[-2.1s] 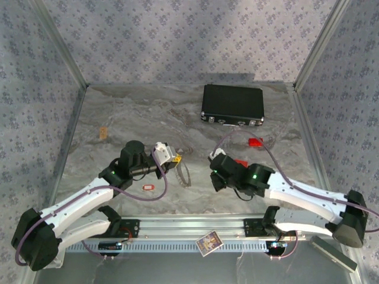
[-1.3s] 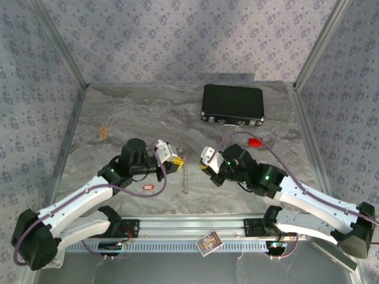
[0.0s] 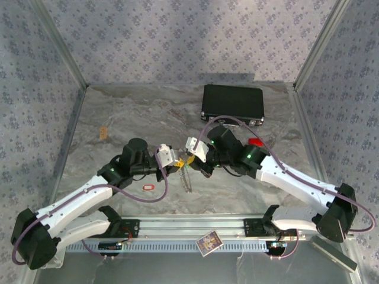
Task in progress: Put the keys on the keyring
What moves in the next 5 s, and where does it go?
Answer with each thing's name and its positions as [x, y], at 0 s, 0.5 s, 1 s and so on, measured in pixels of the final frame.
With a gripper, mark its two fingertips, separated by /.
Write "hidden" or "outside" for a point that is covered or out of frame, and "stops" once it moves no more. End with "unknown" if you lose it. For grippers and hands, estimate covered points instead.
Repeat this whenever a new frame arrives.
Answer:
key with green tag: [187, 166] [185, 165] [185, 165] [188, 167] [191, 169] stops
robot's left gripper: [183, 163]/[183, 163] [183, 163]/[183, 163] [182, 163]/[182, 163] [182, 161]/[182, 161] [186, 163]/[186, 163] [190, 165]/[190, 165] [191, 165]/[191, 165] [190, 163]/[191, 166] [189, 161]/[189, 165] [189, 166]/[189, 166] [189, 166]/[189, 166]
robot's right gripper: [188, 162]/[188, 162] [189, 161]/[189, 161] [189, 162]/[189, 161] [189, 161]/[189, 161] [197, 168]/[200, 159] [194, 166]/[195, 160] [193, 166]/[194, 163] [194, 165]/[194, 165] [194, 164]/[194, 164] [192, 165]/[192, 164] [196, 169]/[197, 163]

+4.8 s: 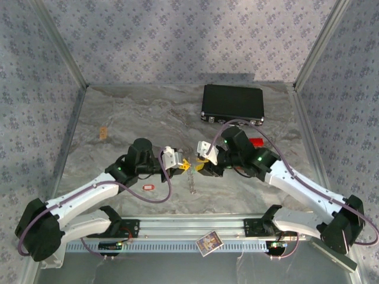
robot's right gripper: [196, 168]/[197, 161] [195, 167]/[196, 164] [195, 167]/[195, 166] [195, 168]/[196, 163] [192, 166]/[193, 162] [192, 166]/[192, 166] [192, 166]/[192, 165] [191, 166]/[191, 166] [195, 169]/[196, 164] stops

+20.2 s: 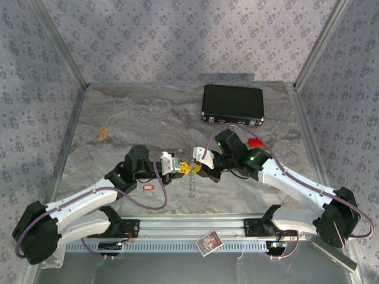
large metal keyring with small rings: [192, 179] [189, 180] [189, 177] [189, 176] [191, 179] [194, 176] [195, 174] [181, 176] stops
robot's left gripper: [190, 169]/[190, 169] [190, 168]/[190, 168] [190, 166]/[190, 166] [190, 165]/[190, 165] [188, 167]/[188, 167] [188, 166]/[189, 166] [178, 151]/[182, 161] [131, 131]/[144, 136] [120, 135]/[135, 136] stops
robot's right gripper: [194, 171]/[194, 170] [197, 175]/[198, 169] [192, 176]/[193, 168] [191, 170]/[191, 168] [195, 165]/[195, 164] [196, 164]/[196, 164] [198, 162]/[198, 162] [171, 163]/[171, 163] [169, 159]/[169, 159] [195, 162]/[195, 162] [207, 166]/[207, 166]

